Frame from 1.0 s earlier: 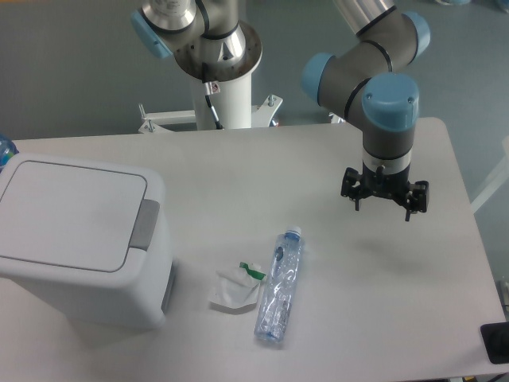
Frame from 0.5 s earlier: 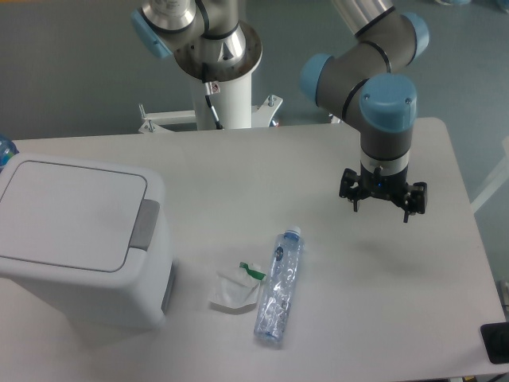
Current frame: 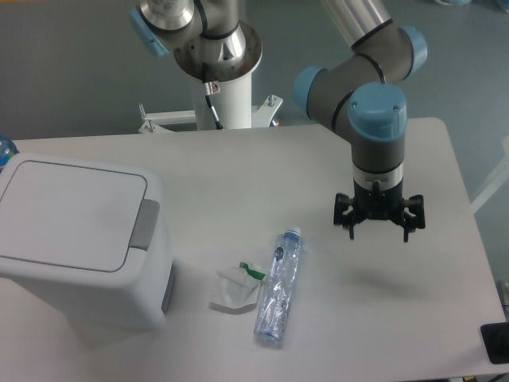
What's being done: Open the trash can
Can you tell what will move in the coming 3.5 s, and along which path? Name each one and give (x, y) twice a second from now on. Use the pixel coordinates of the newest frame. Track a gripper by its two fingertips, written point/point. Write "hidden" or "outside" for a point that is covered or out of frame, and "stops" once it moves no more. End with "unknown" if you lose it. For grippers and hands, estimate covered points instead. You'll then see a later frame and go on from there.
white trash can lid: (70, 215) (70, 215) (70, 215) (70, 215) (70, 215) (60, 206) (25, 186) (10, 185)
gripper: (405, 238)/(357, 235) (356, 273)/(303, 272) (276, 256)/(215, 248) (214, 244)/(154, 231) (211, 244)/(152, 232) (212, 245)/(153, 233) (212, 246)/(153, 234) (248, 244)/(187, 234)

